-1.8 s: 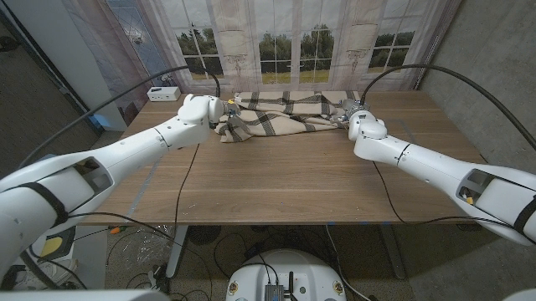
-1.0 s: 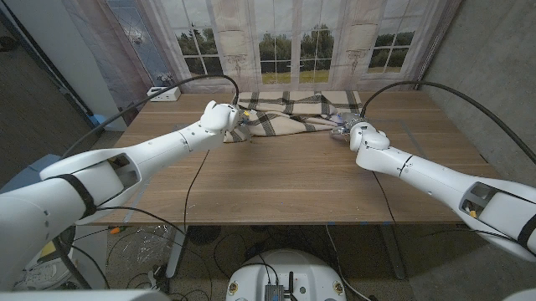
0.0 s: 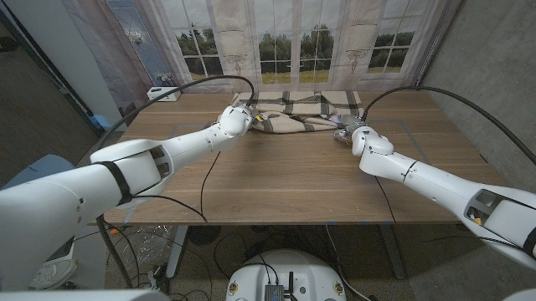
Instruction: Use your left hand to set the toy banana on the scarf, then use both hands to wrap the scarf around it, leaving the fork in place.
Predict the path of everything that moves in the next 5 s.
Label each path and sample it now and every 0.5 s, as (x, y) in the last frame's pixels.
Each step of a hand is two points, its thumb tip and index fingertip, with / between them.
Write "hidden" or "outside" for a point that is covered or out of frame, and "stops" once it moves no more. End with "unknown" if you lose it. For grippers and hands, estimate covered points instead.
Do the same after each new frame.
beige plaid scarf: (292, 114) (290, 114) (286, 113) (285, 112) (287, 114) (289, 119) (290, 123) (289, 123) (294, 122) (300, 122) (303, 122)
left robot hand: (262, 118)/(257, 112) (256, 119)/(255, 112) (248, 114)/(246, 109) (241, 115)/(241, 109) (241, 118)/(243, 111) (244, 122)/(246, 115) (246, 126)/(249, 119) (247, 126)/(249, 119) (251, 115)/(255, 109) (259, 103)/(265, 97) (273, 100)/(281, 93)
right robot hand: (334, 136)/(332, 120) (325, 131)/(323, 116) (307, 125)/(307, 118) (327, 126)/(324, 116) (344, 130)/(342, 123) (349, 138)/(346, 130) (351, 144)/(348, 136) (354, 147)/(352, 139) (355, 151)/(351, 144) (353, 154)/(346, 149) (351, 156)/(345, 151)

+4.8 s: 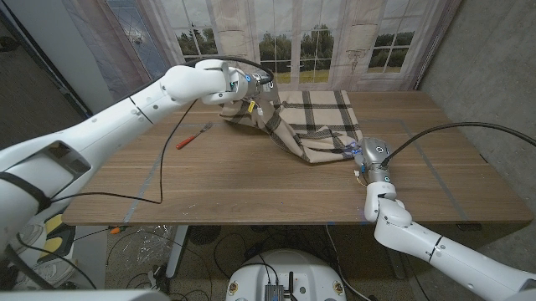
beige plaid scarf: (302, 122) (306, 123) (309, 123) (315, 123) stops
left robot hand: (269, 100)/(276, 94) (282, 98)/(291, 93) (300, 97)/(309, 93) (326, 98)/(336, 96) (338, 93)/(349, 92) (338, 93)/(353, 91) (340, 94)/(365, 89) (335, 90)/(358, 80) (330, 85)/(348, 71) (325, 83)/(339, 66) (310, 82)/(319, 63)
right robot hand: (352, 156)/(345, 150) (351, 157)/(345, 152) (350, 158)/(344, 153) (350, 160)/(344, 155) (351, 162)/(344, 156) (353, 163)/(346, 156) (352, 162)/(344, 153) (347, 158)/(342, 149) (343, 151)/(340, 142) (339, 140)/(341, 130) (339, 130)/(342, 119)

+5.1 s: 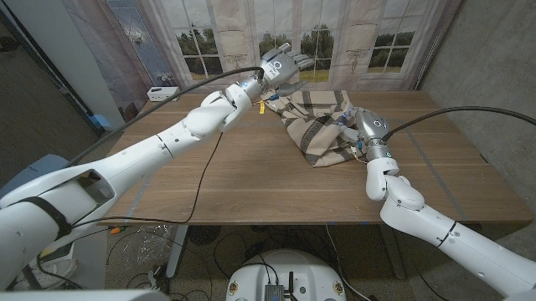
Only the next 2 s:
left robot hand: (306, 82)/(314, 62) (291, 81)/(294, 63) (276, 84)/(277, 70) (263, 87)/(261, 77) (253, 88)/(255, 86)
right robot hand: (339, 128)/(342, 117) (338, 120)/(342, 110) (334, 116)/(335, 107) (329, 114)/(331, 106) (327, 114)/(330, 109)

